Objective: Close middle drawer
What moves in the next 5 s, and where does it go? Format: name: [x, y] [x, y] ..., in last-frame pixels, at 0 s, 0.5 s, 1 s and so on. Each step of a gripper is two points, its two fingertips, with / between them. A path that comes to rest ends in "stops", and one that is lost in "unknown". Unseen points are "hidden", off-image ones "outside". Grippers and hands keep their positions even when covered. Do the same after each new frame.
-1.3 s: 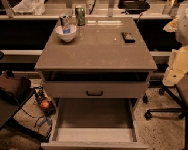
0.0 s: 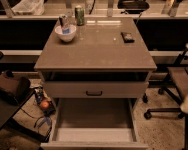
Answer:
robot gripper: outside outside outside [158, 108]/[162, 123] [153, 116]/[157, 130] [146, 127]/[150, 137] [137, 140]/[139, 143] [134, 147]/[136, 148] [133, 149]/[134, 149] [130, 149]/[131, 149] outside

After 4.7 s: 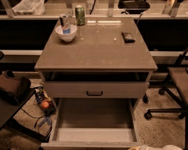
grey drawer with black handle: [95, 125] [95, 125] [95, 125] [95, 125] [95, 125] [95, 120] [95, 116] [95, 114] [95, 114] [95, 108] [95, 106]
robot gripper: [128, 149]/[130, 149] outside outside outside outside [114, 142]/[114, 144] [111, 138]/[111, 140] [108, 133]/[108, 135] [108, 132]/[108, 134] [107, 128]/[107, 130] [107, 124]/[107, 126]

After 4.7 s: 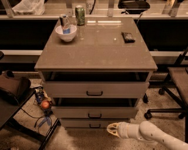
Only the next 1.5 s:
robot gripper: [107, 127]/[107, 129] [107, 123]/[107, 125] [106, 119]/[106, 121] [105, 116]/[105, 118]

